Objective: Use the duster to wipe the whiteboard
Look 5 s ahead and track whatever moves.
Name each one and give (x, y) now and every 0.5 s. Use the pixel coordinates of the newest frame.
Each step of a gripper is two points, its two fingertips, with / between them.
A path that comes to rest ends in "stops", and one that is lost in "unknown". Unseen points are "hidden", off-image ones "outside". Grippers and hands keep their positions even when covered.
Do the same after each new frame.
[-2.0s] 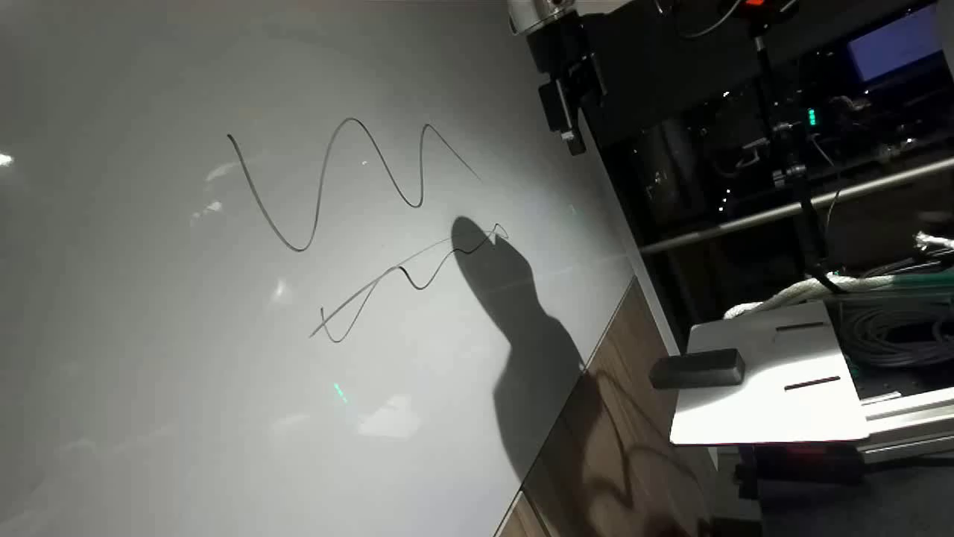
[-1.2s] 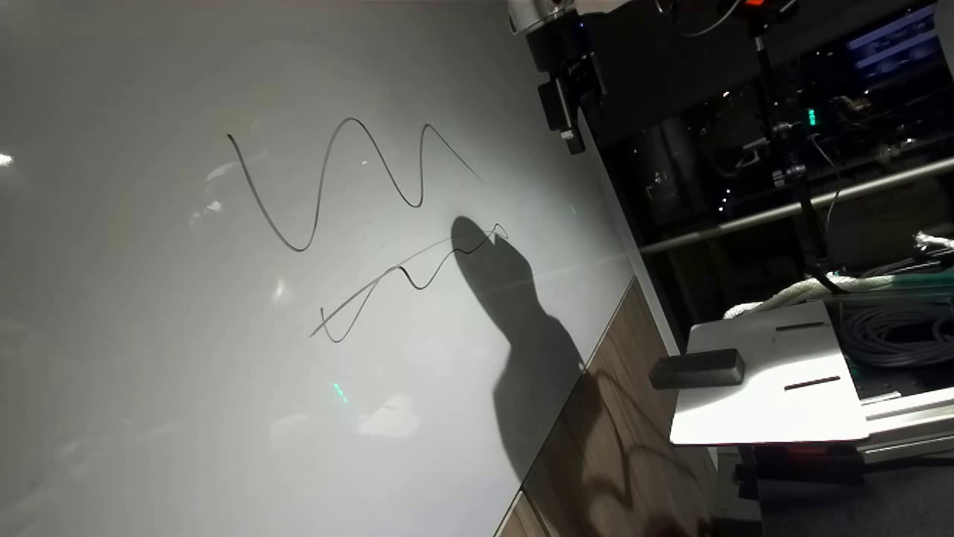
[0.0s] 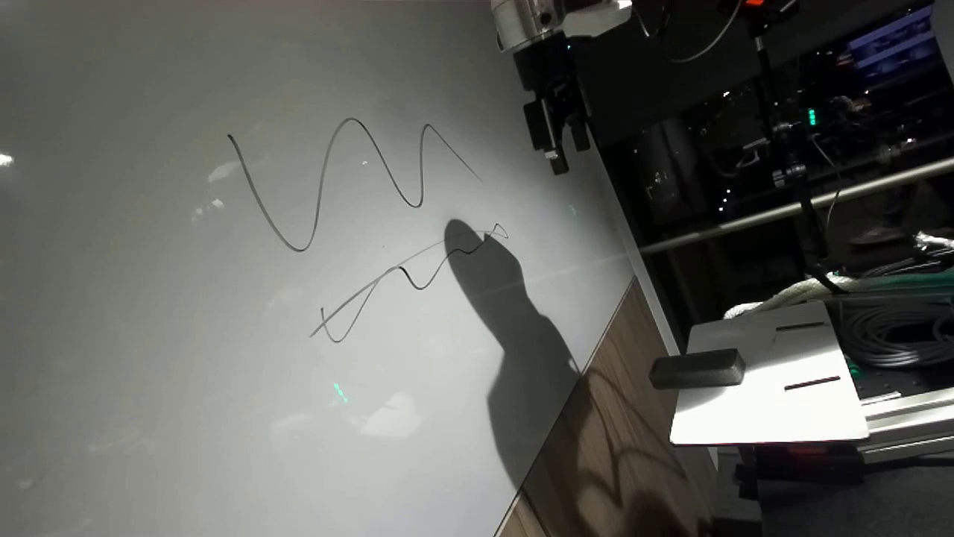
black rectangular duster: (698, 370) (698, 370) (698, 370) (698, 370) (698, 370) (698, 370) (698, 370) (698, 370) (698, 370) (677, 364) (584, 316)
gripper: (583, 149)/(563, 171) (585, 205)/(560, 230) (657, 255)/(642, 286) (672, 279)/(659, 311) (677, 301)/(666, 333) (687, 327)/(679, 362) (698, 337)/(690, 373) (702, 340)/(695, 377) (704, 356)/(700, 380) (686, 356)/(683, 377) (595, 307)/(590, 328)

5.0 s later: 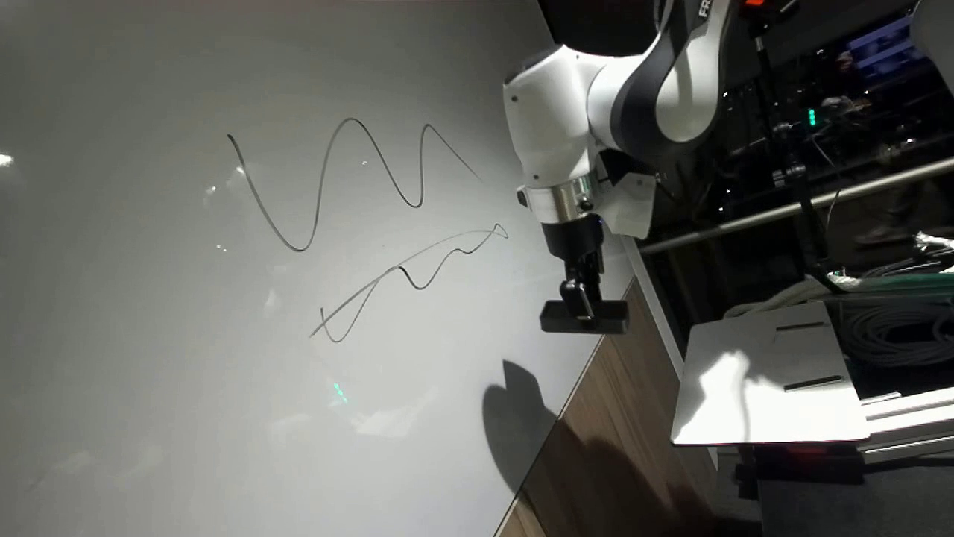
black rectangular duster: (584, 316) (429, 252) (351, 221) (278, 194) (283, 170) (355, 150) (427, 131) (456, 123) (430, 123) (390, 145) (362, 175)
gripper: (595, 307)/(590, 328) (445, 243)/(432, 263) (324, 193)/(301, 215) (275, 178)/(248, 202) (287, 166)/(260, 187) (356, 137)/(333, 155) (441, 123)/(423, 139) (485, 123)/(468, 135) (440, 125)/(421, 134) (409, 150)/(390, 158) (377, 182)/(357, 193)

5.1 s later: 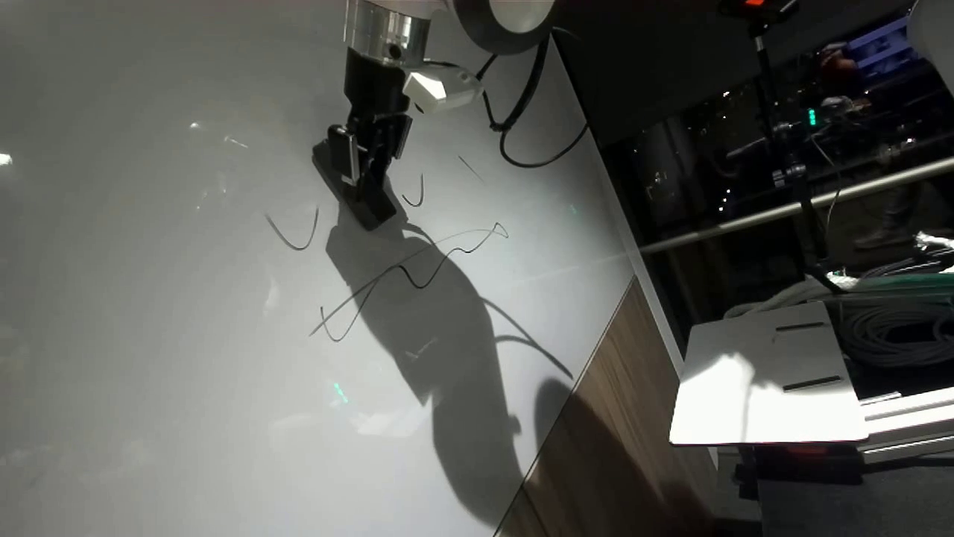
black rectangular duster: (355, 183) (279, 217) (271, 228) (373, 209) (443, 185) (492, 167) (504, 180) (506, 214) (503, 220) (475, 228) (439, 240)
gripper: (373, 186)/(353, 198) (303, 216)/(279, 234) (299, 227)/(275, 248) (389, 208)/(373, 226) (455, 185)/(441, 199) (508, 164)/(495, 176) (515, 172)/(501, 183) (516, 218)/(504, 230) (514, 220)/(503, 233) (496, 222)/(485, 236) (453, 236)/(441, 253)

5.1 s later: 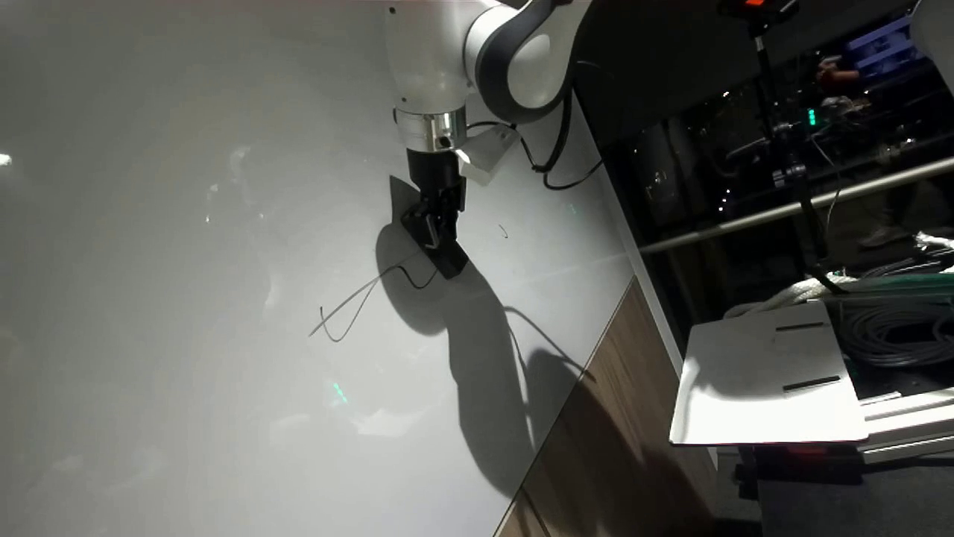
black rectangular duster: (434, 242) (390, 268) (338, 318) (310, 360) (328, 342) (396, 295) (464, 251) (514, 210) (532, 191) (511, 206) (480, 208)
gripper: (447, 239)/(435, 256) (407, 263)/(393, 284) (361, 309)/(344, 337) (336, 345)/(317, 377) (353, 330)/(336, 361) (412, 289)/(398, 314) (475, 247)/(463, 267) (528, 205)/(516, 220) (545, 188)/(533, 201) (522, 207)/(510, 219) (490, 208)/(478, 222)

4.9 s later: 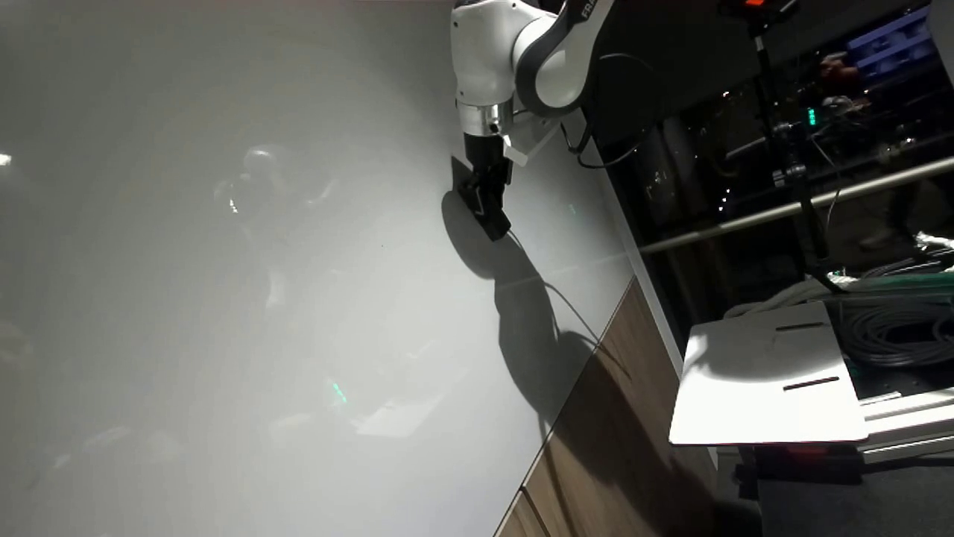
black rectangular duster: (484, 209) (434, 207) (378, 215) (402, 250) (513, 287) (585, 309) (658, 332) (692, 346) (694, 351) (698, 359) (699, 368)
gripper: (494, 208)/(483, 222) (458, 204)/(447, 220) (382, 211)/(367, 228) (412, 251)/(399, 272) (543, 279)/(539, 300) (654, 298)/(654, 317) (689, 322)/(689, 341) (708, 337)/(709, 357) (704, 341)/(705, 361) (711, 343)/(712, 364) (709, 335)/(711, 370)

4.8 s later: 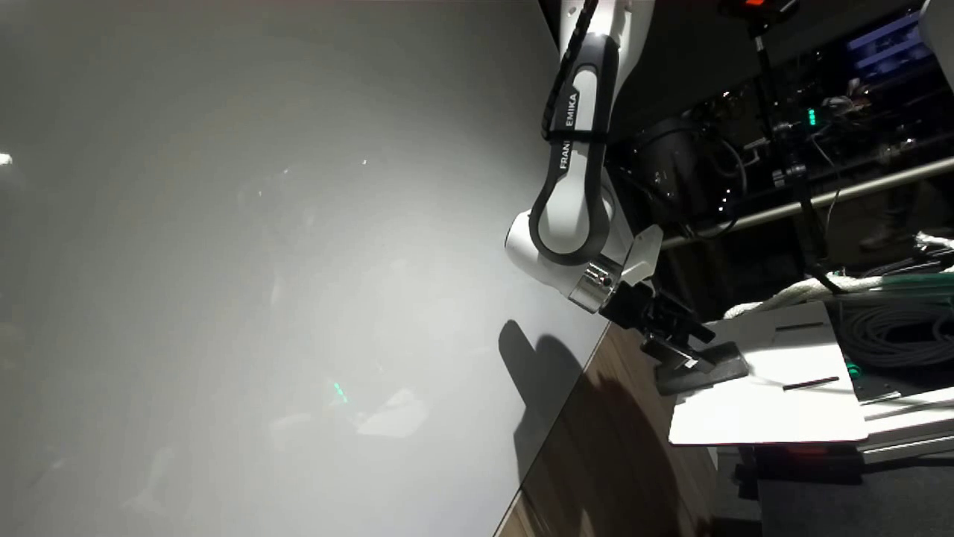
gripper: (711, 339)/(712, 367) (705, 335)/(707, 371) (668, 339)/(672, 372) (694, 335)/(706, 366) (711, 343)/(726, 374) (717, 349)/(735, 379) (717, 350)/(736, 381) (658, 310)/(672, 338) (581, 261)/(585, 287) (584, 244)/(588, 269) (595, 246)/(601, 270)

